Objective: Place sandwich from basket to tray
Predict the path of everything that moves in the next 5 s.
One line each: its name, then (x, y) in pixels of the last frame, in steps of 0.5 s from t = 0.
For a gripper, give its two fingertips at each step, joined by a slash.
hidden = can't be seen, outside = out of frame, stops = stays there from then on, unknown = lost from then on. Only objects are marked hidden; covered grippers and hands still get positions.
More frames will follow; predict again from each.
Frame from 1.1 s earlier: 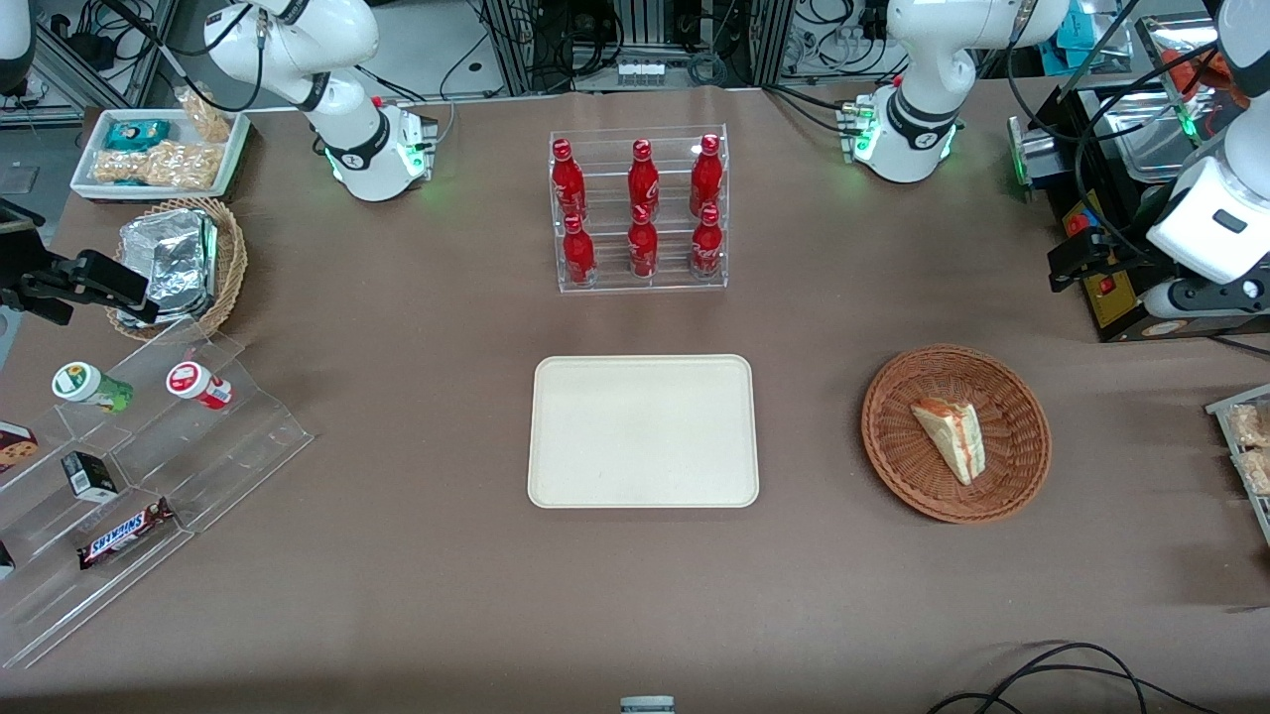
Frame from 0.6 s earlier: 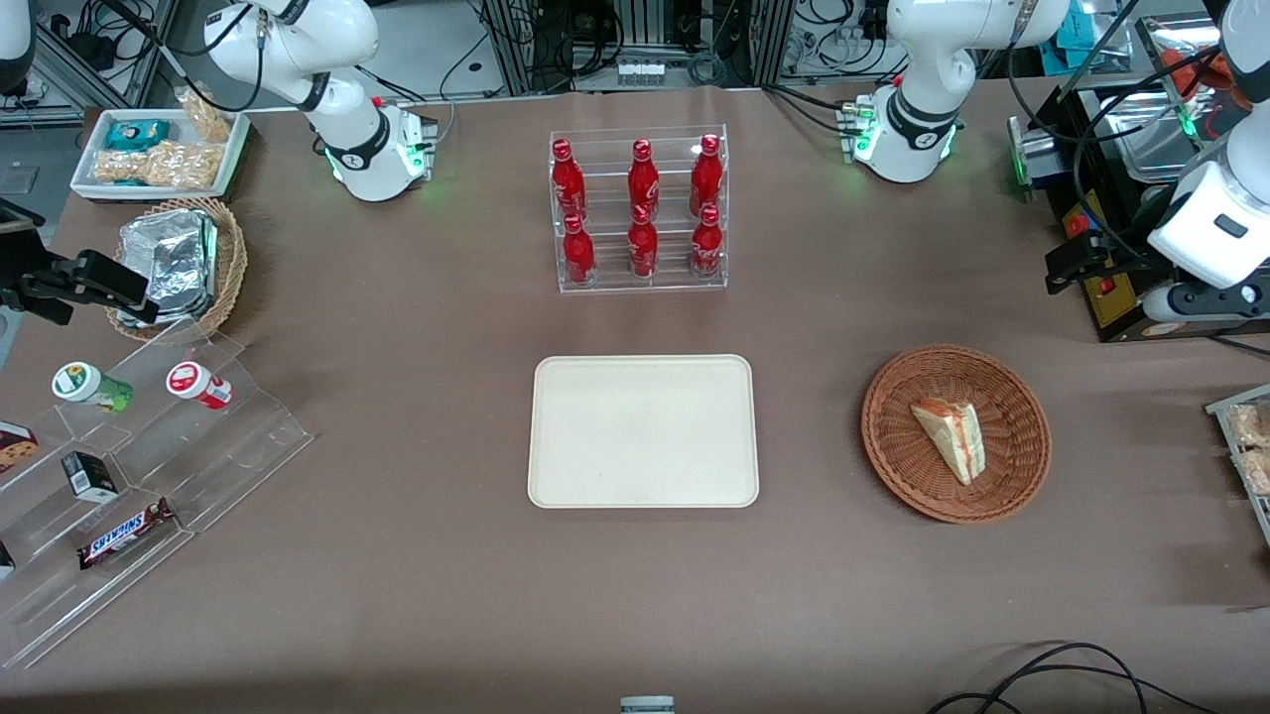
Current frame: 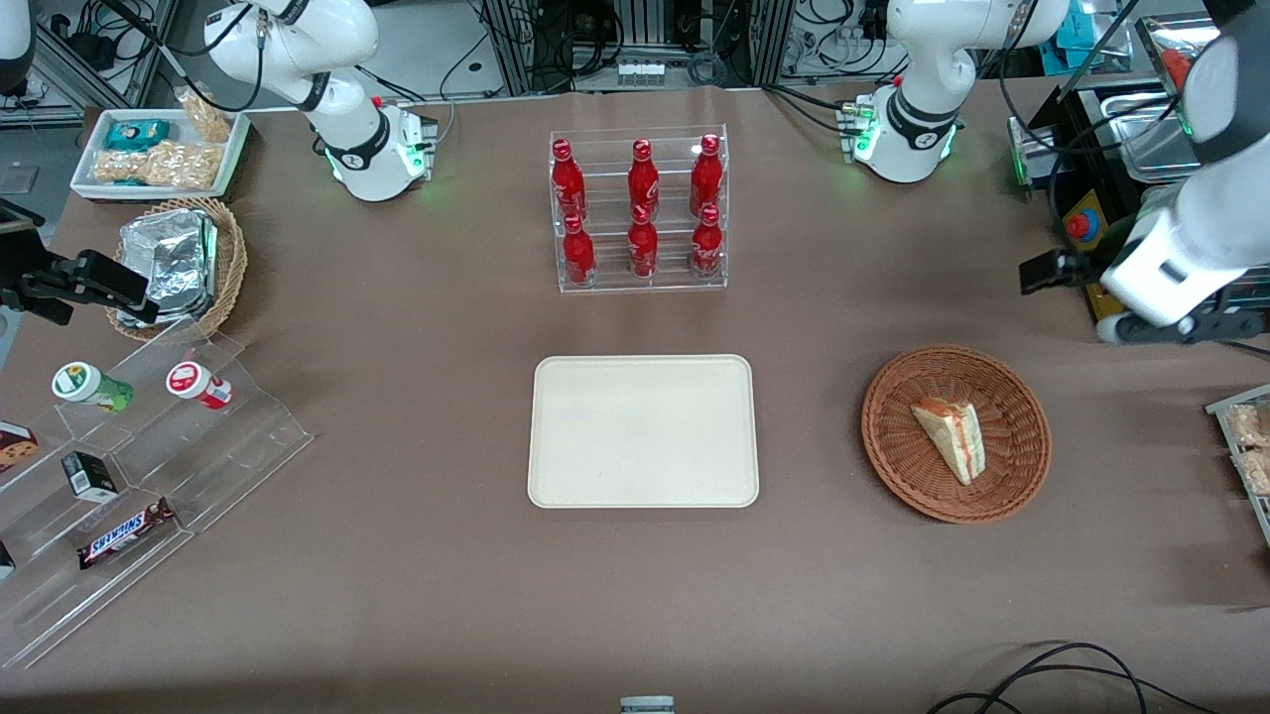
triangular sandwich: (952, 436) (952, 436) (952, 436) (952, 439) (950, 435) (903, 428) (776, 431) (673, 433) (646, 437) stops
gripper: (1026, 287)/(1101, 284) (978, 361)/(1043, 357) (950, 415)/(995, 386) (937, 433)/(971, 404) (953, 427)/(961, 420) (909, 410)/(916, 406) (771, 413)/(779, 412) (658, 408)/(666, 408) (638, 415)/(652, 413) (613, 406)/(670, 399) (720, 386)/(783, 365)

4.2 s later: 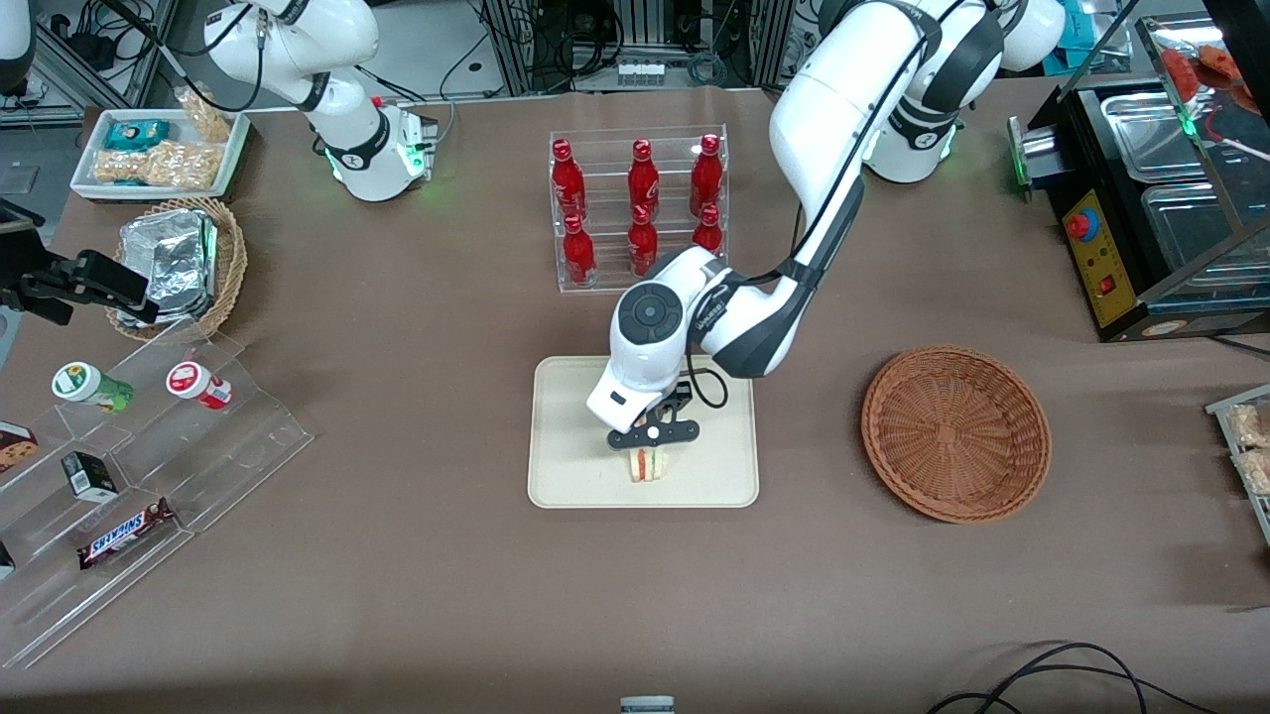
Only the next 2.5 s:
gripper: (626, 419)/(657, 415) (644, 386)/(708, 375) (779, 396)/(839, 371) (942, 346)/(1008, 331) (1034, 287)/(1106, 283) (1069, 306)/(1149, 305)

